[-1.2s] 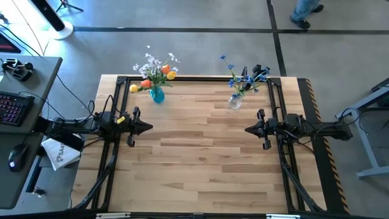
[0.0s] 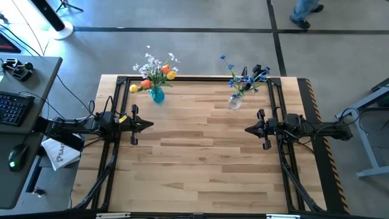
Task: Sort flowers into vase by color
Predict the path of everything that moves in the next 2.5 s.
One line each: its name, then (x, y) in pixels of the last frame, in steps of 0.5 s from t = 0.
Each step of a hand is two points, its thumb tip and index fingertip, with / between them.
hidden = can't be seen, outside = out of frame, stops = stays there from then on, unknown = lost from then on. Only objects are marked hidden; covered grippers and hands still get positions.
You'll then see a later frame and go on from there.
human hand: outside outside outside (0, 179)/(4, 171) (0, 173)/(7, 164) (0, 162)/(12, 153)

